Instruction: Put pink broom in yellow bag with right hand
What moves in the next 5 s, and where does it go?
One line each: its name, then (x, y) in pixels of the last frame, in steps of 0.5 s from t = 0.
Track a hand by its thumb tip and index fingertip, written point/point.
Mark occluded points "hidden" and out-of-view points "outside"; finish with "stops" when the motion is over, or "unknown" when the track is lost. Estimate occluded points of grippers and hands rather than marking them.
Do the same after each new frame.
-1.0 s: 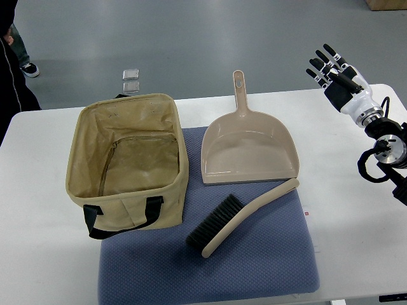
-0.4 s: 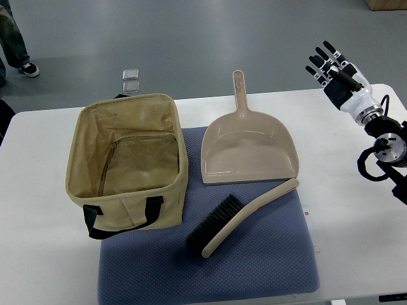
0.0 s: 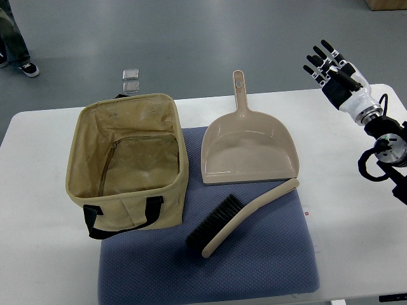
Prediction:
white and black robot hand: (330, 69)/(322, 41) (329, 71)/(321, 43) (333, 66)/(322, 37) (336, 65)/(325, 36) (325, 72)/(313, 39) (277, 106)/(263, 55) (269, 143)/(250, 100) (271, 181)/(247, 151) (273, 210)/(245, 192) (273, 205)/(252, 194) (271, 198)/(260, 192)

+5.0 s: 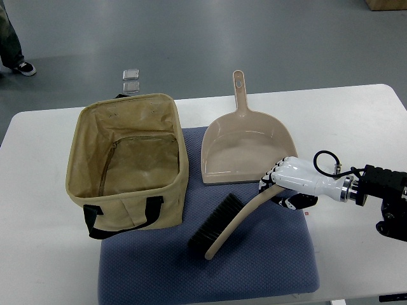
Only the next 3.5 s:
pink hand broom with black bristles: (237, 215) (246, 166) (233, 115) (174, 111) (150, 127) (149, 145) stops
white and black robot hand: (271, 198)/(260, 192) (283, 147)/(272, 141) (273, 90)/(262, 83) (213, 75)/(200, 70) (194, 79)/(166, 53) (220, 86)/(184, 42) (271, 80)/(250, 41) (321, 74)/(316, 40)

